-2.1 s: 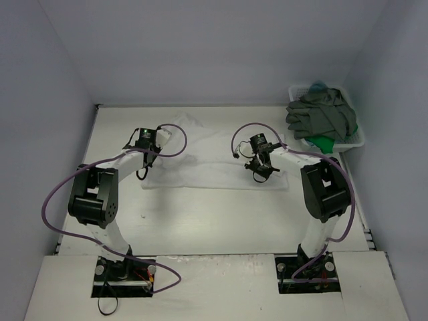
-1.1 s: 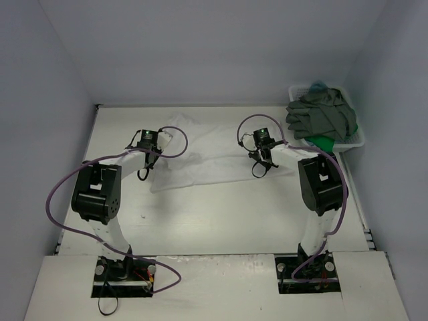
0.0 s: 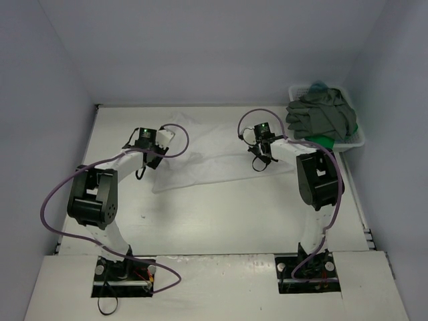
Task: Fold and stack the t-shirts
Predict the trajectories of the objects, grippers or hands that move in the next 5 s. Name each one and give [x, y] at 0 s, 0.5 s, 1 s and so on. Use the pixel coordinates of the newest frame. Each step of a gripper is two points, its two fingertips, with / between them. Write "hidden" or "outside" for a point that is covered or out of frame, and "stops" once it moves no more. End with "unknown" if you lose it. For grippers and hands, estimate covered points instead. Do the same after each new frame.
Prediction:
white t-shirt: [219, 152] [220, 152] [223, 151] [225, 150] [223, 150] [220, 152] [211, 154] [207, 156] stops
robot's left gripper: [150, 160]/[154, 163] [158, 166]/[162, 170] [174, 170]/[177, 173] [173, 169]/[176, 171] [172, 170]/[175, 172] [159, 169]/[161, 170] [147, 170]/[149, 172] stops
robot's right gripper: [266, 160]/[266, 160] [267, 159]/[267, 159] [267, 152]/[267, 152] [274, 147]/[276, 144] [272, 151]/[273, 150] [273, 160]/[275, 159] [267, 171]/[268, 170] [264, 180]/[266, 178] [263, 179]/[265, 176] [270, 177]/[272, 174] [270, 177]/[271, 176]

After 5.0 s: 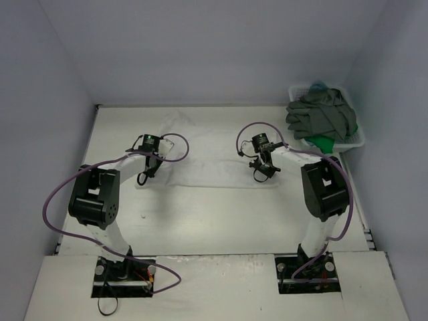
robot's left gripper: [147, 171]/[149, 173] [147, 171]/[149, 173] [147, 171]/[149, 173] [146, 172]/[148, 173] [146, 159]/[148, 161] [145, 139]/[148, 140] stops
robot's right gripper: [270, 177]/[272, 175] [270, 174]/[270, 174] [270, 160]/[270, 160] [274, 158]/[278, 154] [273, 146]/[278, 142] [275, 140]/[280, 137] [275, 129]/[280, 126] [274, 128]/[279, 126] [272, 130]/[278, 128] stops

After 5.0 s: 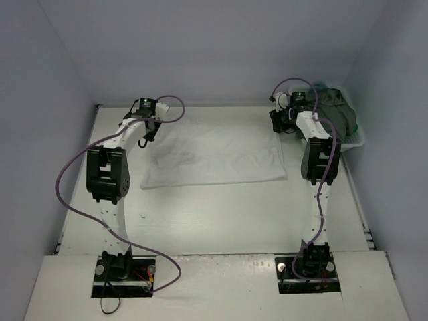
robot's left gripper: [147, 137]/[149, 139] [147, 135]/[151, 137] [161, 125]/[168, 128] [164, 111]/[171, 112] [169, 117]/[176, 118] [174, 117]/[175, 117] [176, 118]/[176, 118] [173, 118]/[173, 118] stops
robot's right gripper: [273, 131]/[278, 129] [273, 130]/[273, 130] [272, 131]/[272, 131] [271, 135]/[271, 135] [270, 137]/[270, 137] [270, 137]/[270, 137] [270, 137]/[270, 137] [270, 137]/[270, 137] [271, 138]/[271, 138] [272, 144]/[272, 144] [273, 138]/[273, 138]

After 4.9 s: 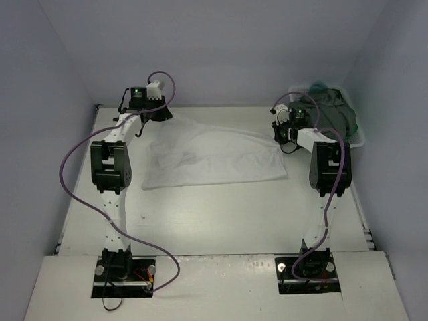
white t-shirt: [211, 154] [211, 153] [212, 153] [213, 155] [213, 159] [212, 163] [211, 164] [211, 167] stops
robot's left gripper: [173, 115]/[173, 115] [174, 118]/[174, 118] [171, 124]/[171, 124] [168, 128]/[168, 128] [164, 132]/[164, 132] [164, 139]/[164, 139] [162, 142]/[162, 142] [162, 153]/[162, 153] [161, 163]/[161, 163] [164, 168]/[164, 168] [166, 172]/[166, 172]
robot's right gripper: [274, 141]/[274, 141] [265, 130]/[265, 130] [265, 126]/[265, 126] [267, 130]/[267, 130] [268, 137]/[268, 137] [273, 140]/[273, 140] [276, 145]/[276, 145] [276, 150]/[276, 150] [272, 161]/[277, 157] [269, 159]/[274, 155] [267, 150]/[269, 149]

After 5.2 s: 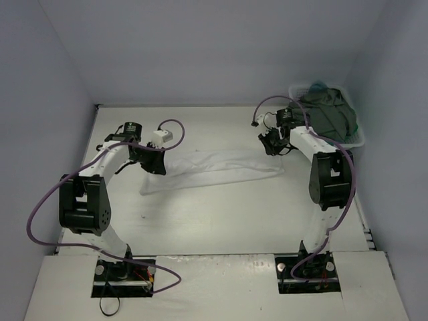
white t-shirt: [210, 169] [210, 169] [210, 169] [210, 169] [211, 167] [208, 169] [203, 172] [200, 176] stops
robot's left gripper: [166, 174]/[166, 174] [166, 177]/[166, 177] [165, 188]/[165, 188] [161, 184]/[161, 184] [161, 178]/[161, 178] [163, 166]/[163, 166] [163, 142]/[165, 143] [167, 140]/[171, 141] [165, 135]/[174, 138] [161, 130]/[174, 134] [143, 115]/[159, 121]
robot's right gripper: [266, 156]/[266, 156] [266, 166]/[266, 166] [265, 171]/[265, 171] [264, 171]/[265, 171] [267, 173]/[267, 172] [257, 189]/[257, 189] [231, 215]/[231, 215] [215, 227]/[215, 225] [215, 223]/[215, 218] [213, 198]/[215, 192] [231, 210]/[232, 198]

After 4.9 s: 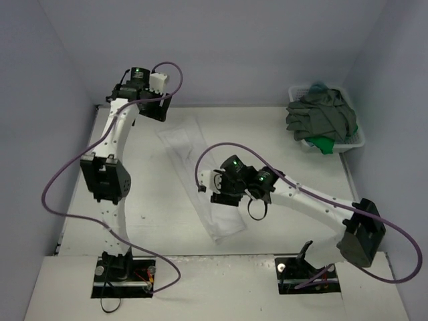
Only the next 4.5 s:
robot's left gripper: [150, 114]/[165, 119] [131, 133]/[148, 140] [126, 142]/[143, 149] [126, 148]/[143, 155] [126, 147]/[143, 154] [127, 147]/[144, 155] [127, 151]/[144, 159] [125, 151]/[142, 159] [124, 153]/[141, 161] [123, 156]/[140, 163]
robot's right gripper: [223, 201]/[225, 190] [239, 221]/[238, 206] [234, 241]/[230, 226] [233, 247]/[229, 233] [229, 245]/[226, 231] [222, 237]/[221, 230] [225, 235]/[225, 235] [223, 231]/[223, 231] [226, 233]/[226, 232] [215, 209]/[215, 208]

